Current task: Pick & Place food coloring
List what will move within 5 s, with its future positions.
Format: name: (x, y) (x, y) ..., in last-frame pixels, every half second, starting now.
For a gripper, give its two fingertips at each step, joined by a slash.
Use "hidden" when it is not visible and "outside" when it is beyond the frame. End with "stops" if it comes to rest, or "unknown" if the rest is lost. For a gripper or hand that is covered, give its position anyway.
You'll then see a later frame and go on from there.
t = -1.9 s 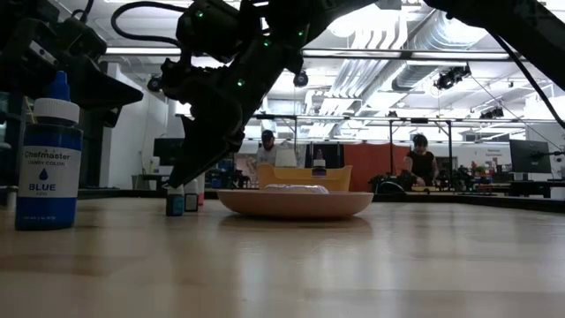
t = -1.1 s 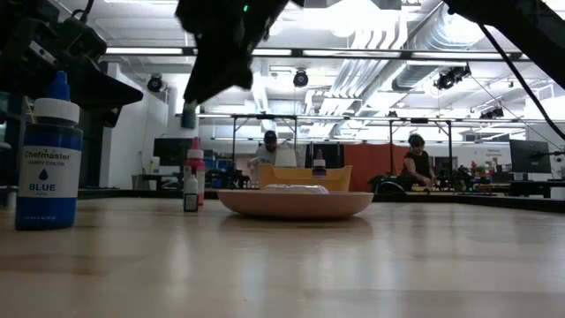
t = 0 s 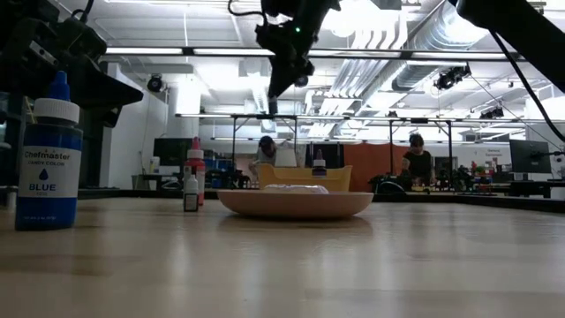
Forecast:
small teal food coloring bottle: (273, 103) (274, 152) (277, 167) (279, 172) hidden hidden hidden hidden hidden hidden hidden
right gripper: (269, 96)/(276, 96) (270, 145)/(277, 145) (273, 163)/(281, 163) (276, 168)/(284, 168) (277, 176)/(286, 177) (277, 176)/(287, 178) (275, 173)/(285, 177) (259, 129)/(269, 132) (240, 105)/(246, 113) (229, 129)/(235, 135) (217, 152)/(224, 156)

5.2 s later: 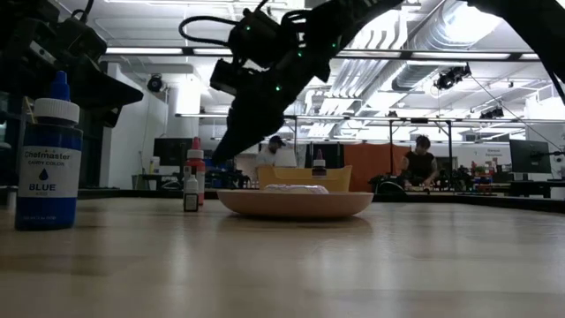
small black food coloring bottle: (191, 194) (191, 194) (191, 194) (191, 194) (191, 194) (191, 194) (190, 194) (188, 194) (185, 152) (174, 68) (234, 83)
right gripper: (213, 162)/(220, 165) (200, 169)/(207, 173) (191, 177)/(199, 180) (189, 184)/(199, 185) (187, 185)/(197, 186) (185, 187)/(195, 188) (186, 188)/(196, 188) (186, 188)/(195, 188) (182, 145)/(191, 148) (172, 60)/(180, 66) (230, 77)/(238, 80)

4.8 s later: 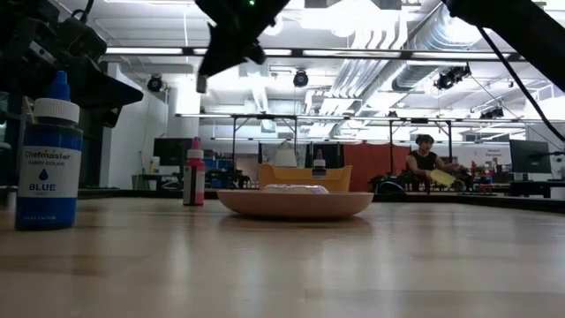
small black food coloring bottle: (202, 79) (282, 89) (320, 95) (326, 126) (328, 154) (320, 173) hidden hidden hidden hidden hidden
right gripper: (199, 72)/(207, 76) (278, 85)/(285, 85) (316, 90)/(324, 89) (322, 120)/(330, 120) (325, 148)/(333, 149) (315, 172)/(324, 173) (314, 177)/(325, 178) (314, 176)/(330, 176) (310, 170)/(323, 167) (294, 145)/(304, 144) (262, 99)/(270, 105)

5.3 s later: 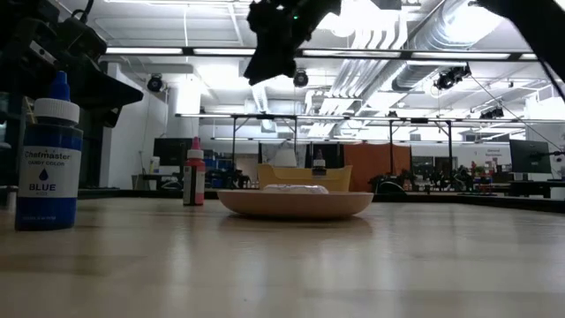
pink food coloring bottle: (194, 173) (194, 173) (194, 173) (194, 173) (194, 173) (192, 173) (192, 173) (192, 173) (192, 173) (192, 173) (190, 133)
right gripper: (245, 77)/(252, 84) (216, 108)/(223, 116) (200, 136)/(213, 143) (195, 151)/(212, 157) (191, 154)/(208, 158) (181, 155)/(203, 160) (181, 155)/(203, 160) (183, 155)/(203, 160) (187, 155)/(202, 160) (186, 155)/(201, 160) (182, 117)/(199, 121)

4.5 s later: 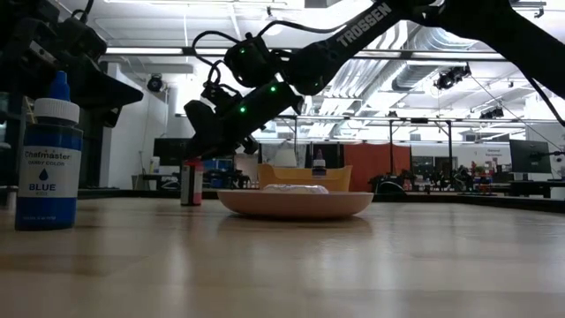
pink food coloring bottle: (192, 173) (190, 133) (196, 108) (222, 115) (252, 126) (275, 121) (284, 138) (287, 155) (290, 163) (293, 172) (293, 173)
right gripper: (186, 155)/(201, 160) (182, 117)/(199, 121) (187, 93)/(204, 97) (214, 102)/(230, 104) (244, 115)/(258, 114) (268, 110)/(280, 109) (277, 126)/(290, 126) (279, 143)/(294, 143) (283, 154)/(298, 153) (288, 164)/(302, 163) (286, 166)/(303, 165)

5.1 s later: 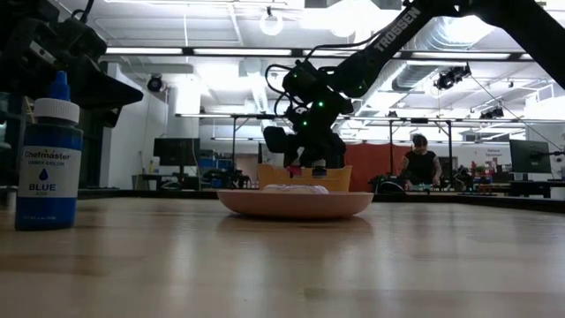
right gripper: (285, 166)/(303, 165) (281, 166)/(301, 165) (268, 122)/(284, 126) (254, 78)/(266, 86) (241, 42)/(255, 55) (228, 41)/(267, 54) (215, 46)/(278, 56) (109, 83)/(145, 111) (56, 107)/(85, 132) (41, 112)/(83, 131) (28, 110)/(79, 127)

